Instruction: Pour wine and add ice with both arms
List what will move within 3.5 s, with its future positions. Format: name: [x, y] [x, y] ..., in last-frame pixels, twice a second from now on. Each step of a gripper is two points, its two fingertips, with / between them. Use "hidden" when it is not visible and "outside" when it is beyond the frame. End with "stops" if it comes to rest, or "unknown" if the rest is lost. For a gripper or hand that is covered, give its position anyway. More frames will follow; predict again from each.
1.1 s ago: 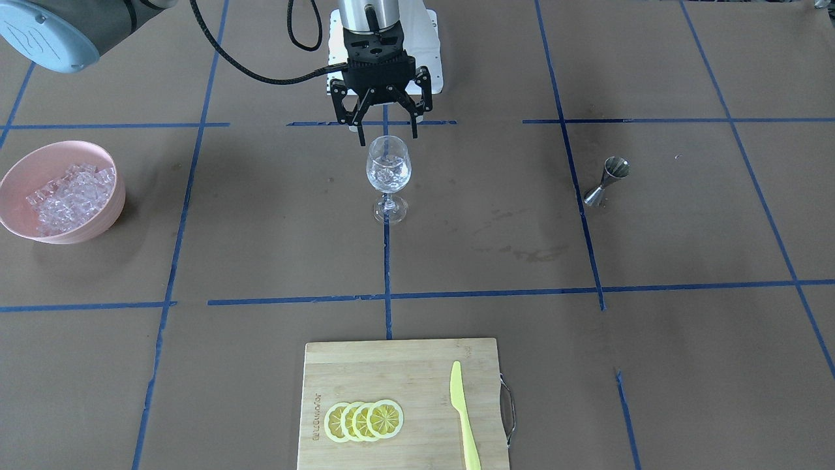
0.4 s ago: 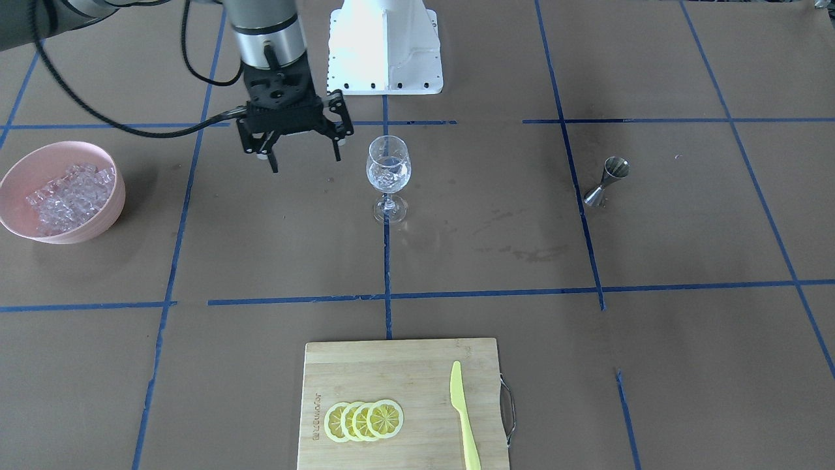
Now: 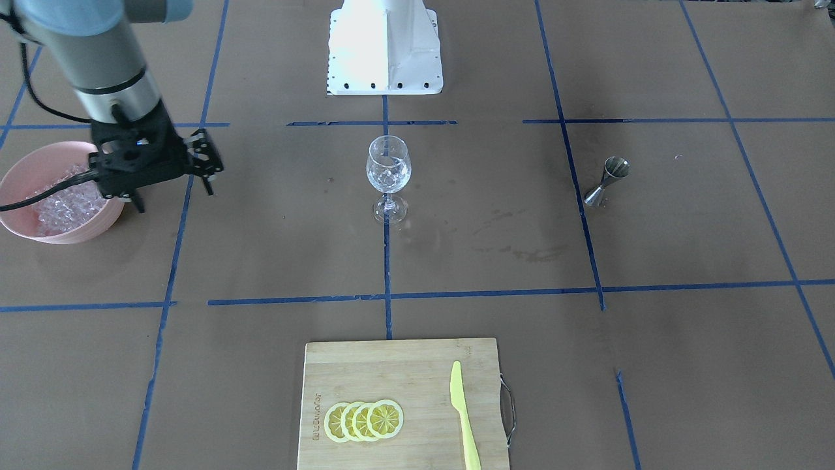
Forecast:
robot's right gripper: [206, 193]/[144, 210] [15, 185]/outside outside outside outside stops

